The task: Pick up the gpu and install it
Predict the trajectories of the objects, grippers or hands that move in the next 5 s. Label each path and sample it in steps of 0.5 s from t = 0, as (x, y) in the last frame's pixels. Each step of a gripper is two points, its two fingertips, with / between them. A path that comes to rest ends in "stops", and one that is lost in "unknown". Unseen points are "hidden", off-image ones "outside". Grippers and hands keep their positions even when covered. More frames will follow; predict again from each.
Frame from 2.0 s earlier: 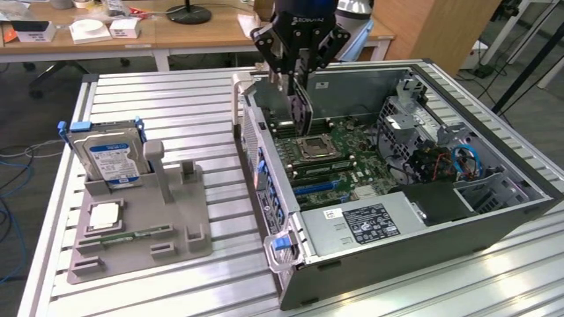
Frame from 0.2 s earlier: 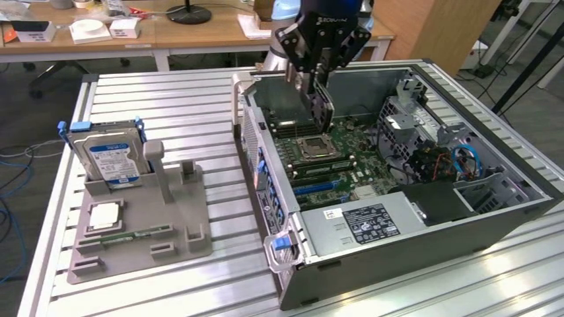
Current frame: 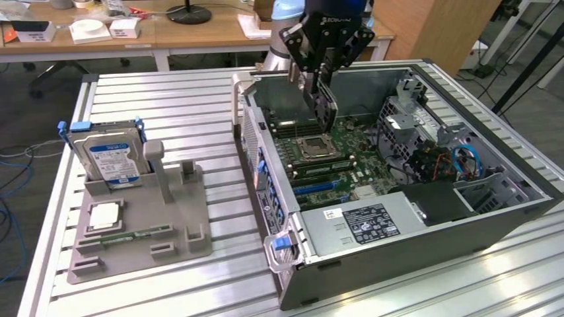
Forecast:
graphics card: (318, 95) (322, 94) (326, 93) (330, 92) (335, 91) (341, 90) (346, 89) (351, 87) (354, 86) (358, 86) (362, 85)
black robot gripper: (315, 92)/(325, 90) (319, 92)/(330, 90) (324, 90)/(335, 89) (329, 89)/(340, 88) (335, 89)/(345, 87) (341, 88)/(351, 86) (347, 87)/(357, 85) (352, 86)/(362, 85) (356, 86)/(367, 84) (360, 85)/(371, 83) (364, 85)/(375, 83)

